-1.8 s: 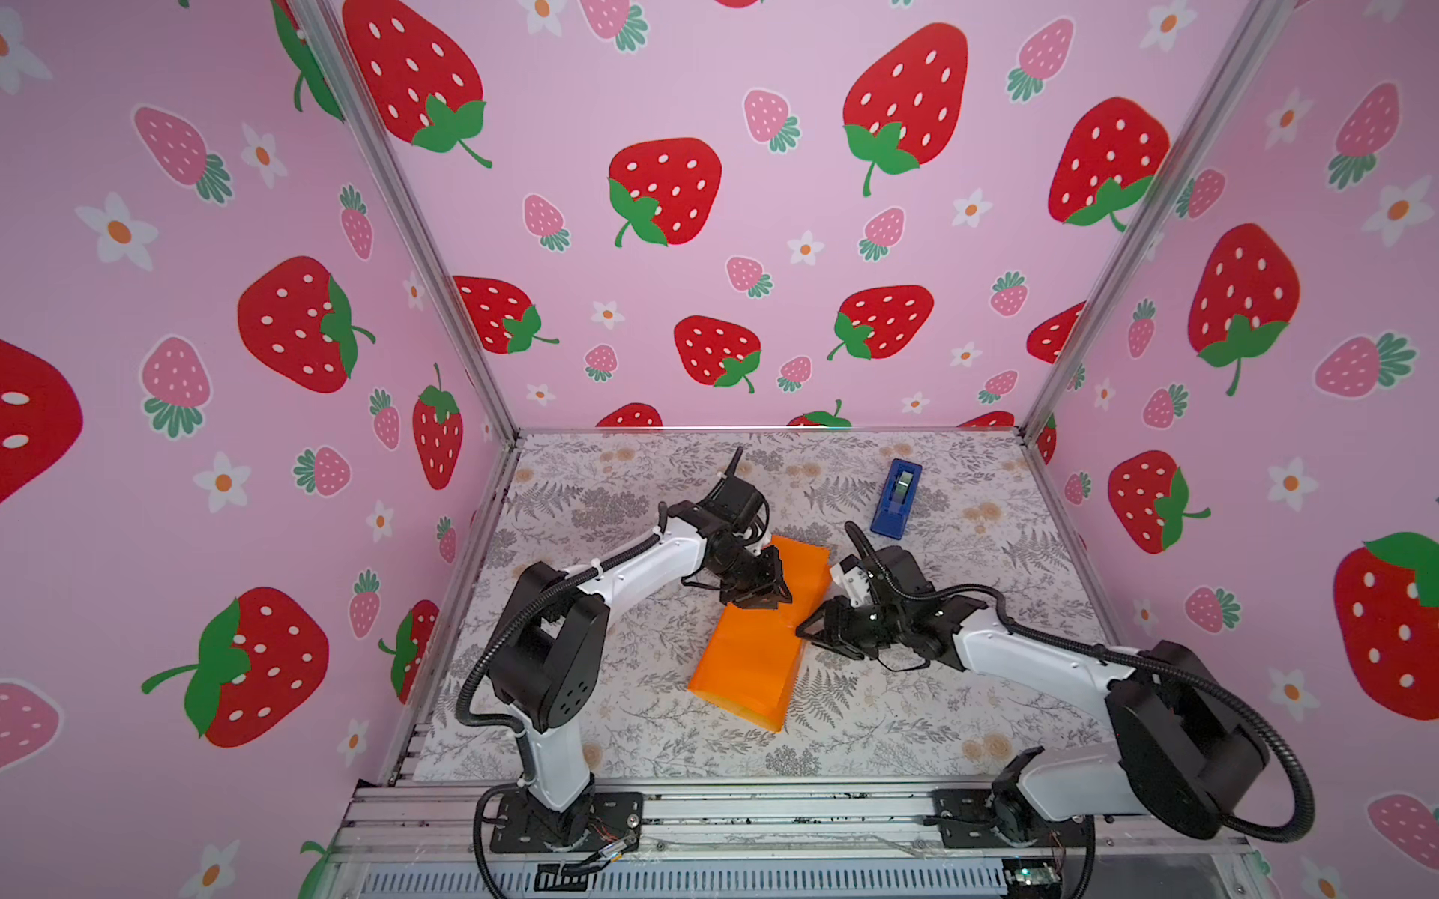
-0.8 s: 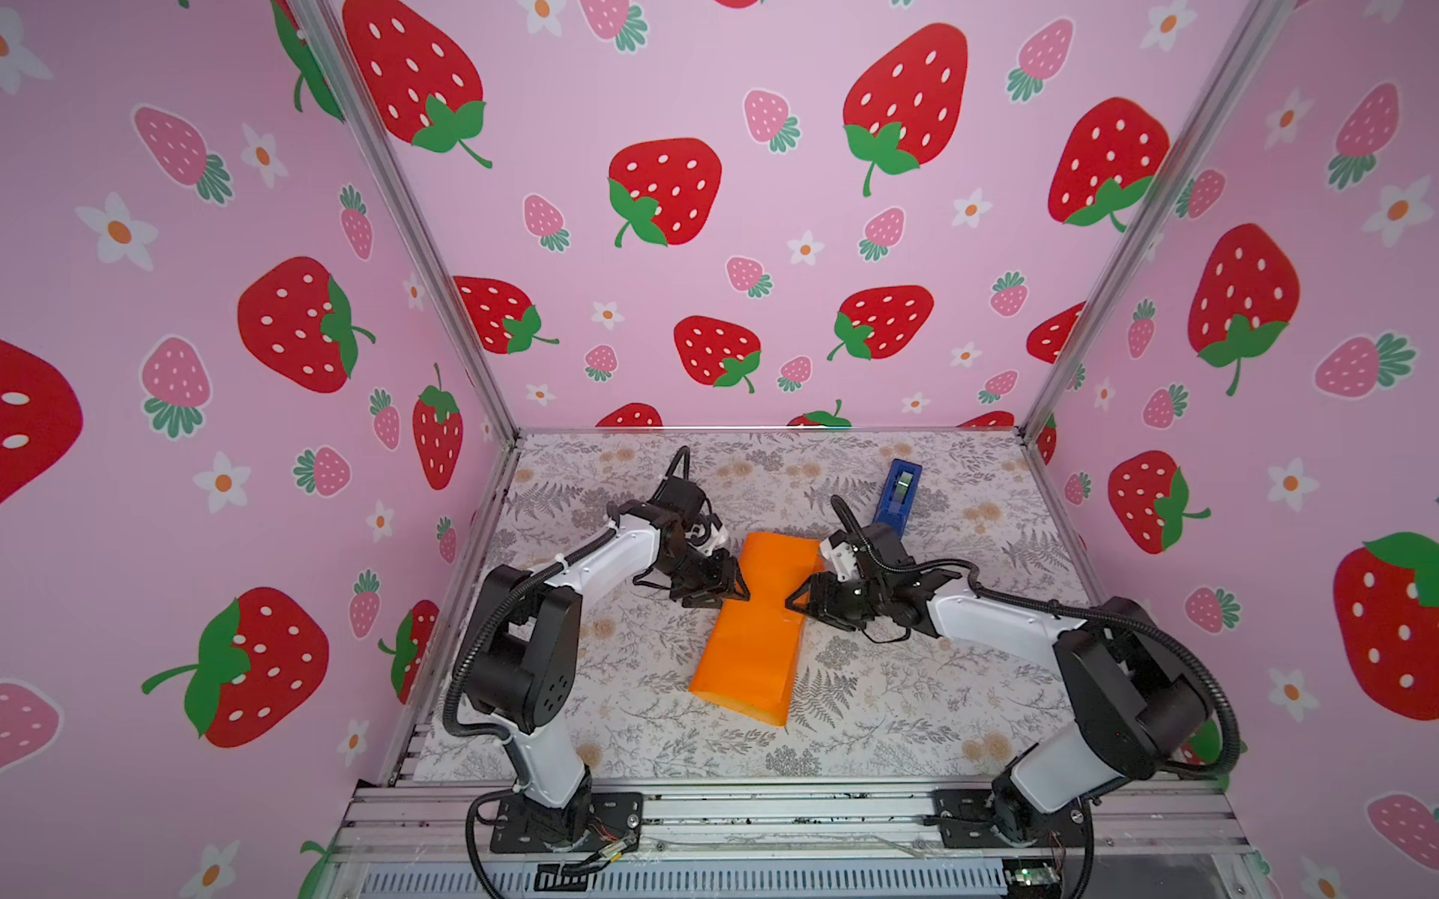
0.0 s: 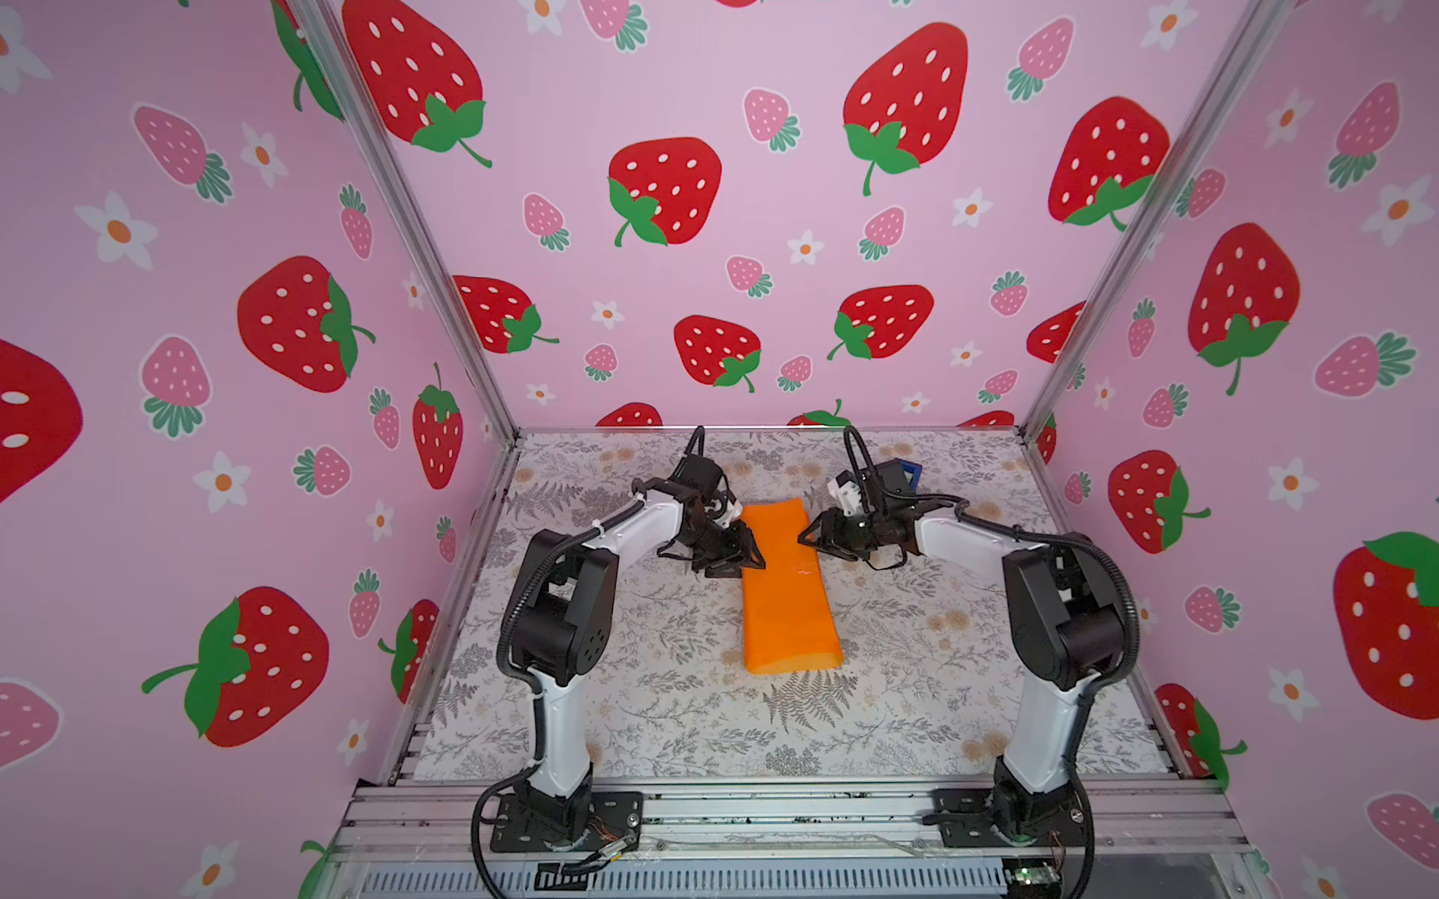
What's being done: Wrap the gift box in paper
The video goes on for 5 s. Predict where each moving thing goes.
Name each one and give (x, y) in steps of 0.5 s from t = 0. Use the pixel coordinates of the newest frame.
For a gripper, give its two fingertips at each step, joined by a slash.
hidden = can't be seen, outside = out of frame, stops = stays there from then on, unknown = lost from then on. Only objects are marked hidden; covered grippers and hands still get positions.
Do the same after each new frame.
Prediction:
left gripper: (753, 571)/(767, 564) (742, 564)/(755, 555) (704, 536)/(714, 515) (656, 524)/(670, 501) (703, 591)/(711, 567) (740, 645)/(747, 621) stops
right gripper: (796, 537)/(807, 546) (803, 560)/(812, 569) (811, 552)/(822, 565) (809, 557)/(823, 575) (806, 591)/(819, 610) (803, 618)/(816, 638) stops

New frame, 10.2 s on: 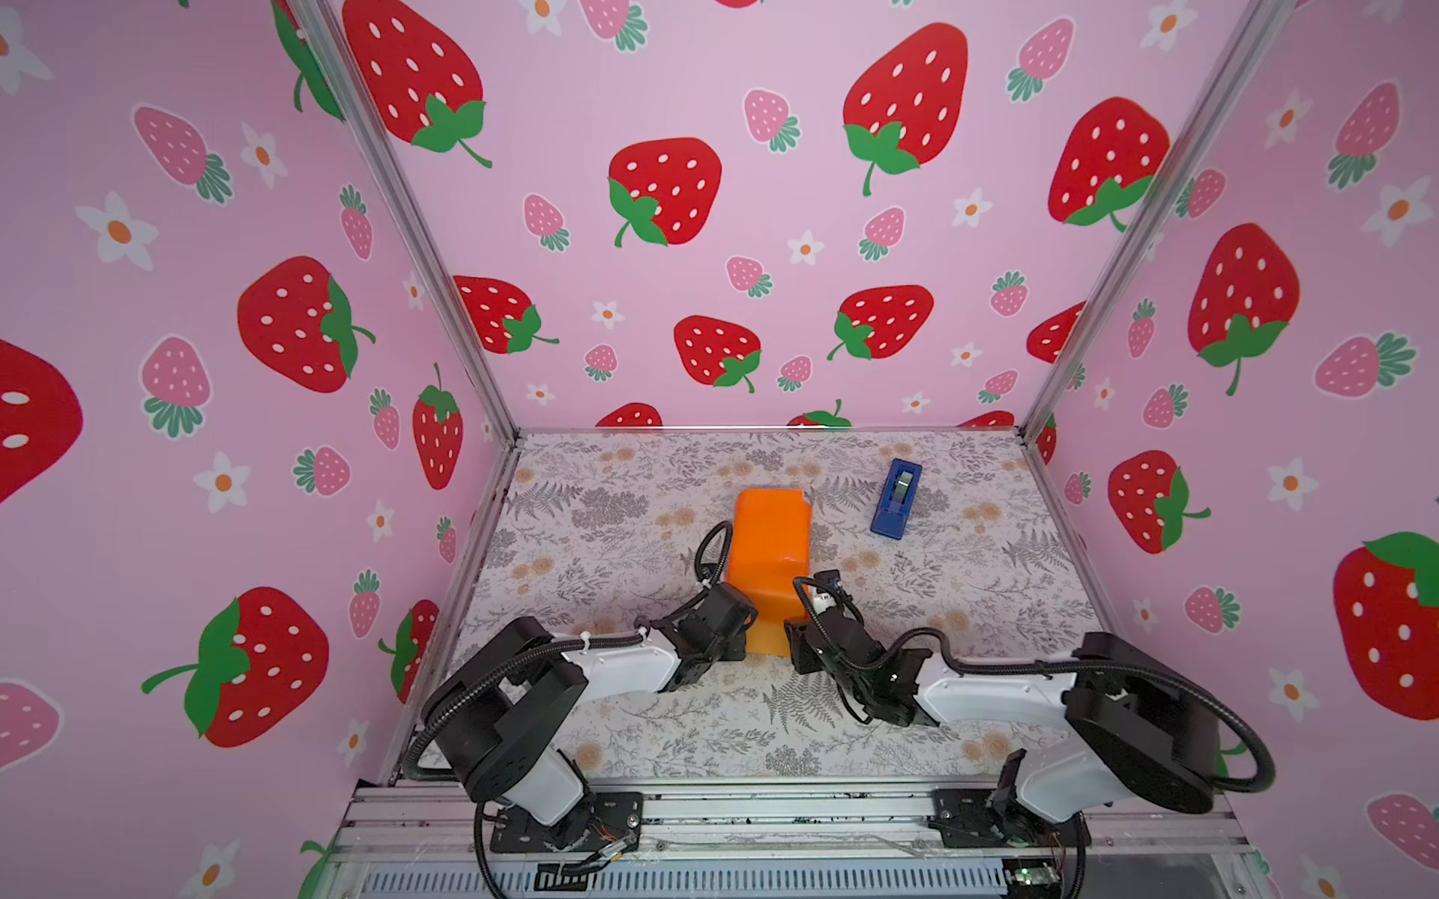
left gripper: (744, 656)/(753, 627) (733, 654)/(737, 629) (702, 629)/(704, 611) (699, 629)/(702, 611) (704, 623)/(707, 606) (718, 615)/(722, 601) (735, 610)/(740, 600) (755, 611)/(760, 602) stops
right gripper: (785, 629)/(796, 670) (764, 591)/(789, 632) (755, 571)/(769, 602) (755, 573)/(773, 607) (760, 575)/(779, 607) (762, 575)/(784, 607) (762, 575)/(785, 607) (762, 575)/(785, 607) (762, 575)/(786, 607) (765, 572)/(788, 603) (787, 567)/(806, 598)

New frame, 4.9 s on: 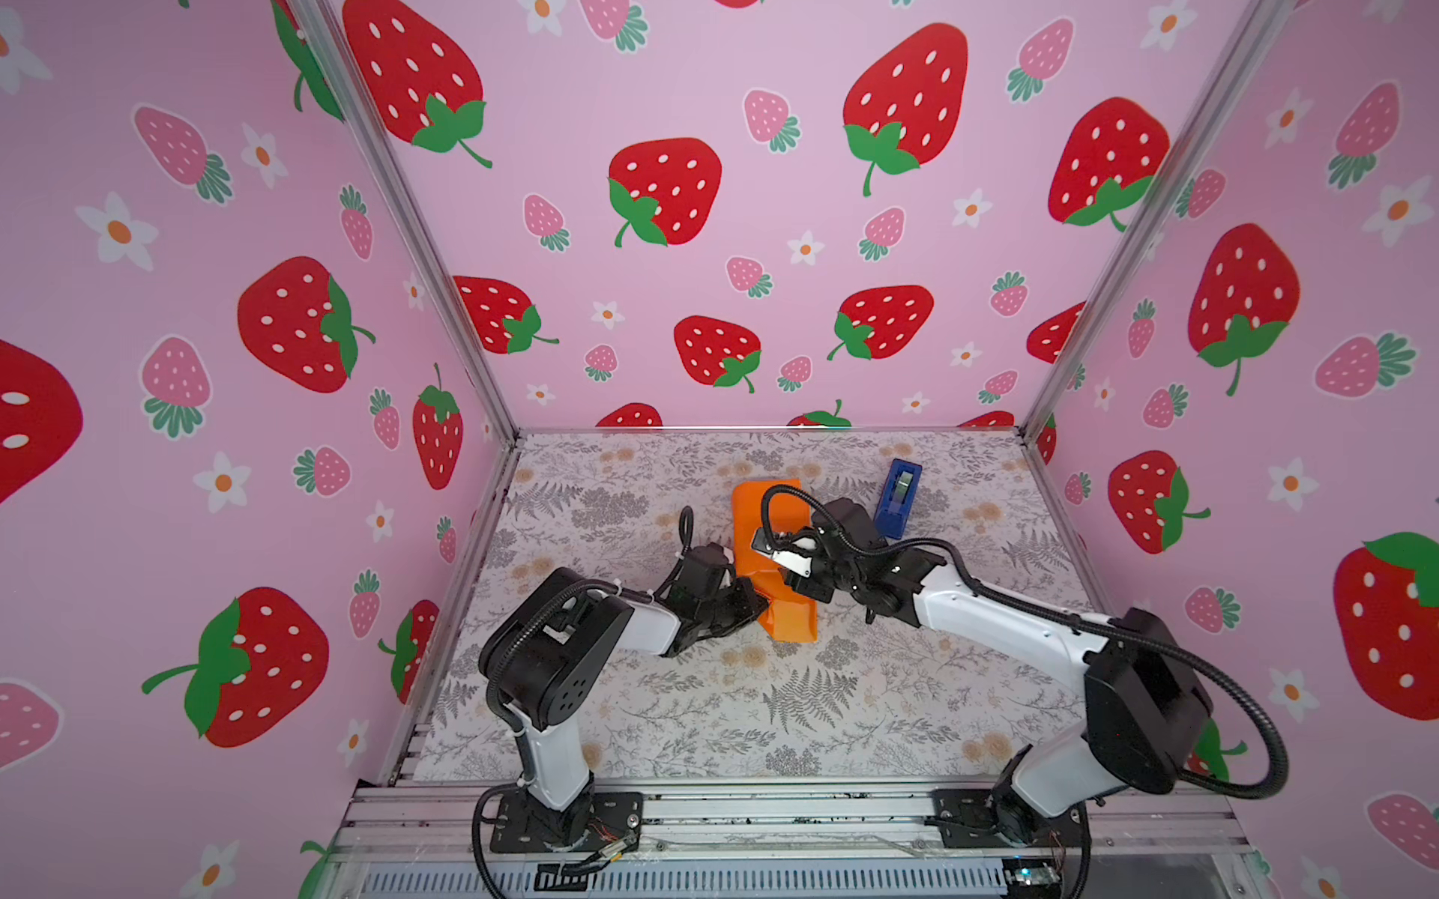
left gripper: (764, 609)/(769, 602) (764, 609)/(769, 602) (761, 602)/(765, 594) (756, 584)/(761, 575) (755, 561)/(762, 552) stops
right gripper: (773, 560)/(794, 591) (824, 586)/(841, 617) (800, 568)/(819, 593) (774, 551)/(795, 571) (782, 556)/(799, 576) (788, 558)/(803, 579) (797, 561)/(811, 582) (809, 564)/(825, 587) (777, 592)/(791, 621) (776, 590)/(788, 621) (790, 584)/(800, 618)

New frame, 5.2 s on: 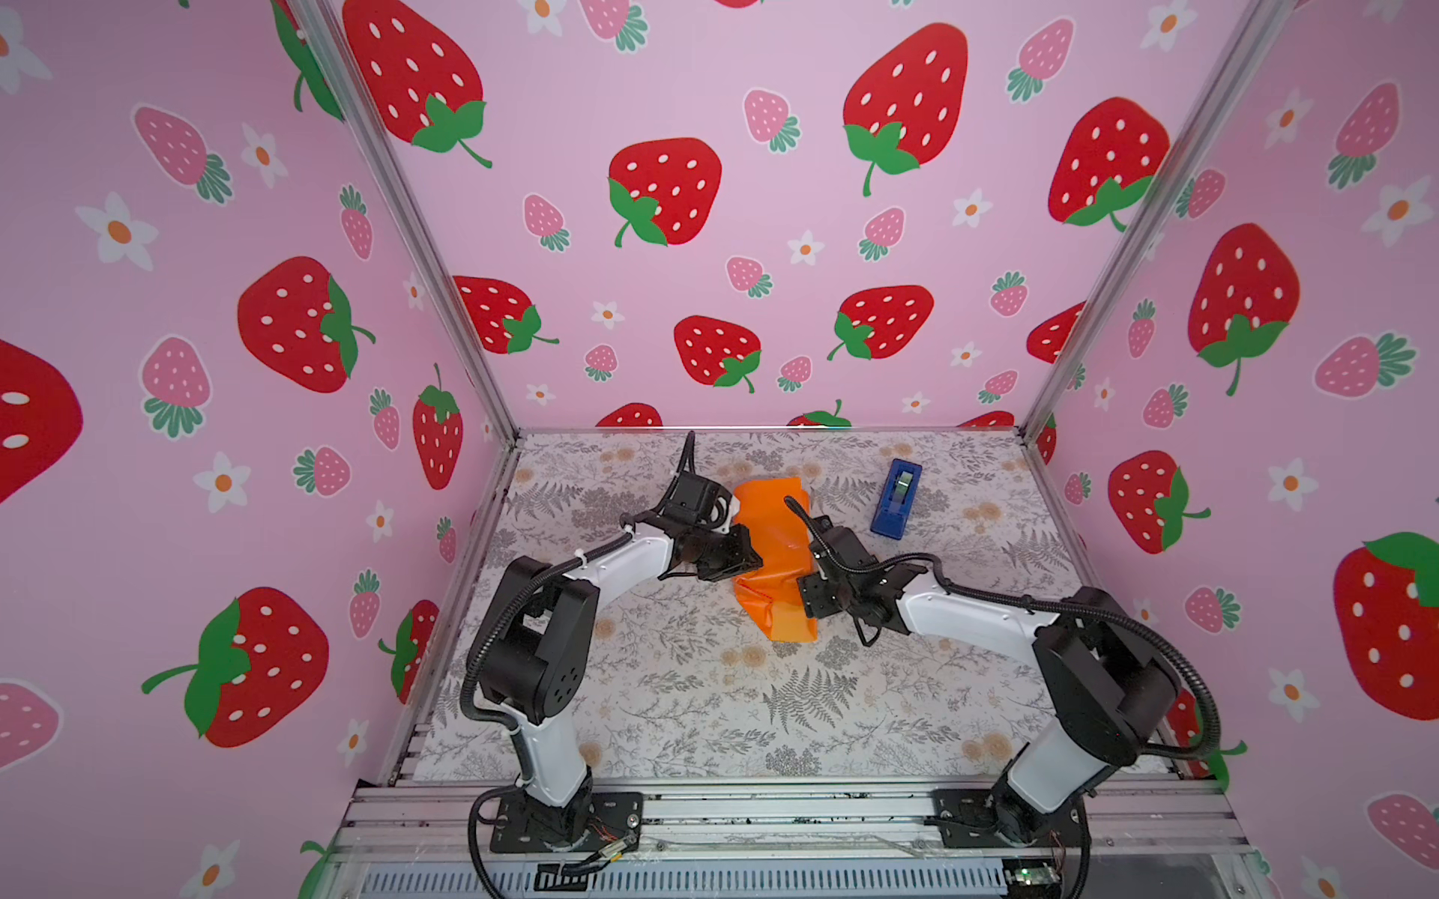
left gripper: (758, 566)/(762, 560) (758, 566)/(762, 560) (754, 565)/(760, 558) (758, 614)/(762, 605) (764, 620)/(771, 611) stops

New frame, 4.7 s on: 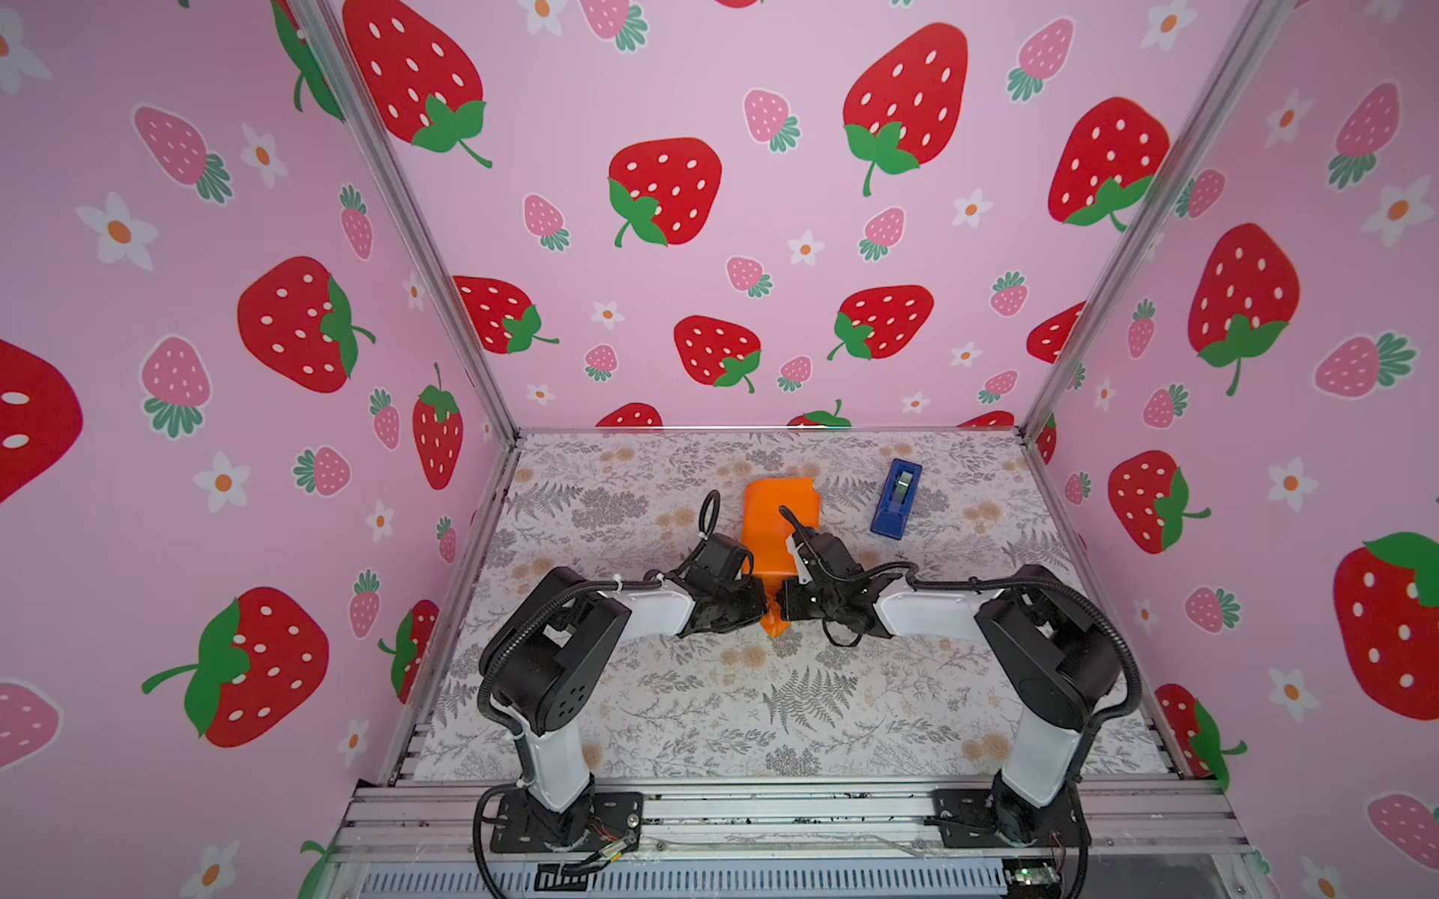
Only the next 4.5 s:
right gripper: (778, 593)/(785, 620) (780, 591)/(787, 618) (782, 591)/(789, 618) (785, 596)/(798, 623) (779, 607)/(793, 629) (773, 618)/(787, 636) (779, 620)/(793, 637) (779, 611)/(793, 631) (785, 604)/(797, 623) (802, 592)/(815, 610)

